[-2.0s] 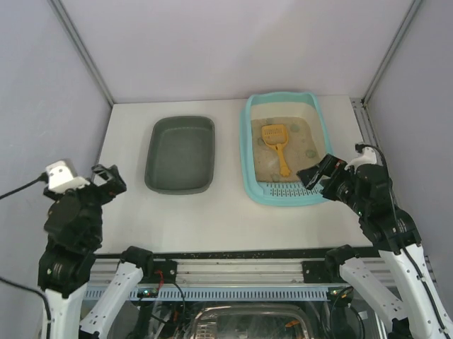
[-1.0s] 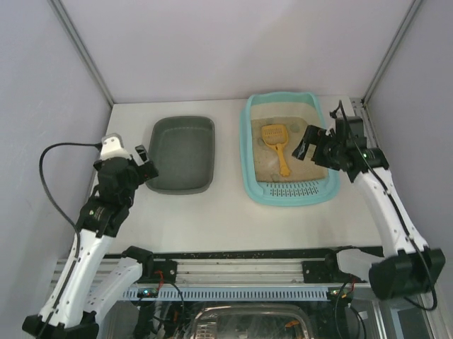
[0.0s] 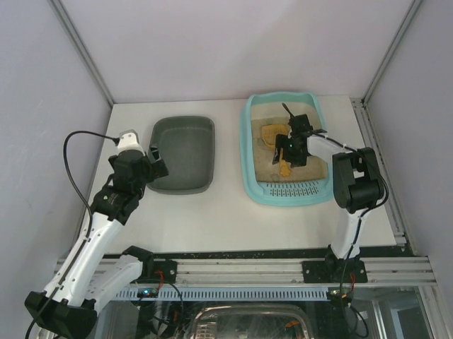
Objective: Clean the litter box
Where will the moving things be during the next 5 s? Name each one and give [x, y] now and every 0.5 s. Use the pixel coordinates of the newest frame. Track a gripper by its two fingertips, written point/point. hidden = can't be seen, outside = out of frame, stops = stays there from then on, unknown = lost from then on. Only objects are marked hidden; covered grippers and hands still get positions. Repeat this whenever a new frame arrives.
orange litter scoop: [277, 144] [278, 141] [276, 131] [273, 124] [270, 129] [268, 133] [267, 132] [269, 130] [262, 126] [265, 125] [284, 140]
robot's left gripper: [135, 168]/[161, 160] [142, 163]/[168, 156] [203, 93]/[224, 89] [232, 118]/[251, 113] [236, 113]/[254, 108] [244, 111]/[261, 106] [254, 124]/[265, 121] [259, 121]/[259, 120] [249, 119]/[249, 119] [258, 119]/[258, 119] [238, 116]/[254, 105]
robot's right gripper: [274, 163]/[290, 165] [277, 161]/[279, 161] [281, 151]/[284, 151] [275, 148]/[278, 148] [273, 153]/[276, 152] [270, 156]/[272, 156] [268, 157]/[271, 156] [260, 159]/[278, 155] [266, 162]/[278, 164] [263, 156]/[266, 157] [283, 153]/[285, 154]

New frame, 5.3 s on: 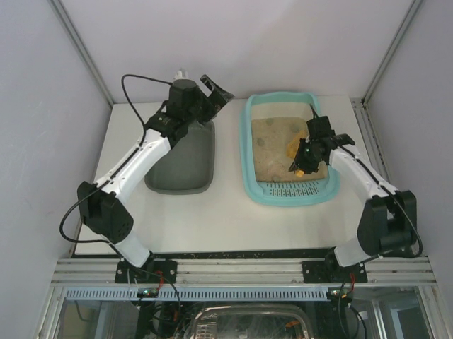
orange litter scoop: [298, 151] [286, 148] [276, 143] [269, 142] [275, 140] [288, 149] [291, 138] [287, 135] [259, 125] [223, 132] [198, 149]
grey litter clump: [260, 141] [260, 141] [259, 140] [257, 140] [265, 137] [279, 142] [283, 131] [278, 129] [249, 121] [215, 131] hidden
robot's left gripper: [217, 113]/[233, 96] [212, 126]/[228, 108] [209, 125]/[226, 108] [208, 126]/[225, 109] [200, 126]/[220, 113] [165, 134]/[191, 125] [164, 141]/[190, 135] [158, 144]/[184, 137] [141, 144]/[165, 134] [116, 153]/[138, 135] [114, 161]/[135, 142]
robot's right gripper: [291, 170]/[294, 171] [281, 169]/[284, 170] [269, 163]/[272, 164] [262, 163]/[264, 163] [273, 164]/[275, 166] [278, 174]/[280, 175] [282, 161]/[283, 162] [281, 158]/[281, 160] [270, 152]/[271, 153] [222, 164]/[224, 164] [201, 170]/[204, 169]

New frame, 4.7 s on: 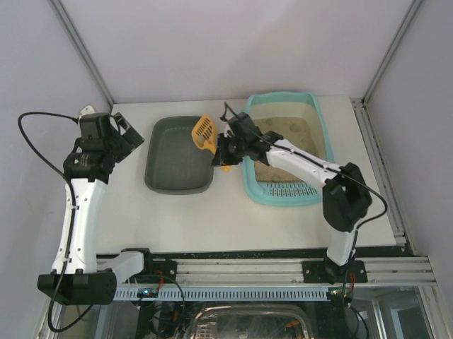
orange litter scoop: [209, 140] [192, 153] [215, 144] [283, 134] [272, 141] [267, 137] [262, 136] [273, 140] [289, 145] [296, 146] [291, 144]
grey litter clump: [202, 139] hidden [187, 186] stops
robot's left gripper: [116, 155]/[137, 137] [113, 162]/[134, 143] [124, 151]/[145, 134] [197, 105]/[218, 97] [225, 105]/[243, 96] [234, 105]/[252, 96] [229, 121]/[247, 114] [220, 115]/[240, 108] [197, 119]/[218, 113] [185, 134]/[207, 130] [183, 136]/[206, 132]
robot's right gripper: [213, 165]/[215, 165] [207, 174]/[209, 172] [226, 168]/[229, 167] [279, 159]/[282, 160] [268, 160]/[270, 161] [259, 159]/[262, 160] [251, 159]/[253, 160] [260, 160]/[262, 161] [275, 171]/[277, 172] [284, 170]/[284, 171] [280, 169]/[281, 170]

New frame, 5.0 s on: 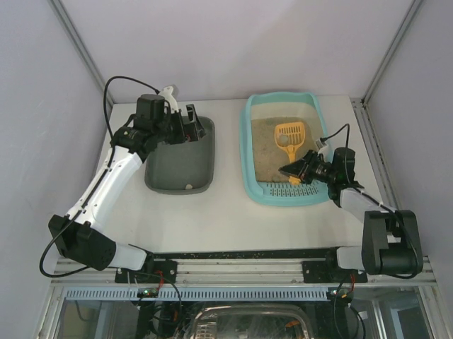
orange litter scoop: [291, 144] [291, 143] [287, 138] [235, 133] [191, 151] [193, 151] [213, 136] [246, 134] [284, 136] [282, 131] [280, 129]
grey litter clump: [283, 139] [287, 140] [282, 136] [228, 132] hidden hidden [204, 179] stops
robot's left gripper: [183, 136]/[206, 132] [179, 135]/[202, 131] [169, 142]/[192, 136] [130, 146]/[151, 130] [119, 172]/[134, 149] [112, 193]/[127, 169] [128, 153]/[142, 131] [187, 99]/[199, 82] [233, 98]/[245, 84] [237, 99]/[248, 85] [239, 99]/[250, 84]
robot's right gripper: [279, 169]/[280, 170] [280, 166]/[281, 167] [278, 163]/[279, 164] [234, 165]/[235, 165] [199, 179]/[202, 178] [211, 177]/[213, 176] [218, 167]/[221, 166] [274, 130]/[277, 130] [280, 158]/[282, 158] [275, 151]/[277, 152] [276, 149]/[278, 149]

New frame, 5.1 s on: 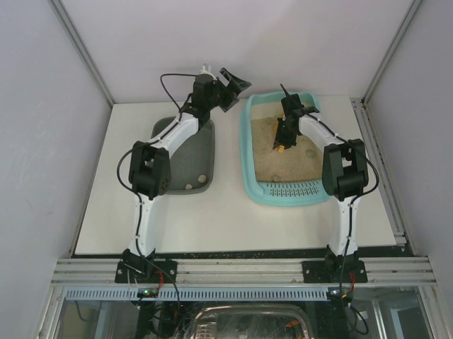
orange litter scoop: [280, 129] [274, 131] [270, 128] [266, 128] [259, 128] [262, 129] [273, 134] [282, 145] [284, 137] [278, 134] [215, 145]
grey litter clump: [269, 121] [266, 120] [258, 118] [256, 117] hidden hidden [266, 132] [275, 141] [276, 132] [269, 130] [209, 144]
robot's left gripper: [239, 99]/[250, 84] [235, 104]/[246, 89] [230, 107]/[241, 92] [229, 108]/[240, 94] [231, 110]/[243, 97] [241, 112]/[254, 99] [229, 113]/[244, 101] [185, 115]/[208, 106] [169, 132]/[193, 125] [158, 132]/[180, 121] [123, 138]/[142, 120]
robot's right gripper: [276, 149]/[278, 149] [264, 152]/[266, 152] [257, 150]/[259, 152] [252, 149]/[254, 150] [249, 153]/[251, 154] [254, 159]/[256, 159] [264, 159]/[265, 160] [266, 174]/[267, 175] [269, 163]/[270, 164] [264, 165]/[265, 166] [212, 178]/[214, 178]

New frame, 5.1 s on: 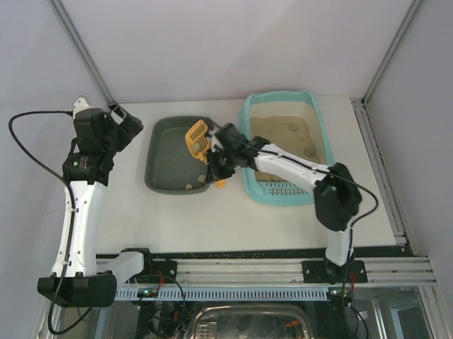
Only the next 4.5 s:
orange litter scoop: [202, 148] [192, 158] [193, 150] [256, 114] [280, 126] [287, 139] [286, 136] [287, 134] [296, 135] [284, 135]
grey litter clump: [196, 147] hidden hidden [180, 182] stops
robot's left gripper: [118, 140]/[138, 121] [112, 155]/[130, 134] [112, 155]/[130, 134] [159, 121]/[176, 105] [207, 114]/[220, 98] [198, 110]/[208, 94] [188, 108]/[197, 91] [183, 108]/[191, 90] [182, 108]/[191, 90] [193, 111]/[205, 95]
robot's right gripper: [207, 183]/[210, 182] [208, 185]/[211, 183] [215, 177]/[217, 175] [252, 152]/[256, 151] [290, 169]/[293, 169] [295, 163]/[298, 162] [299, 160]/[302, 159] [285, 159]/[288, 159] [291, 160]/[294, 160] [279, 161]/[282, 161]

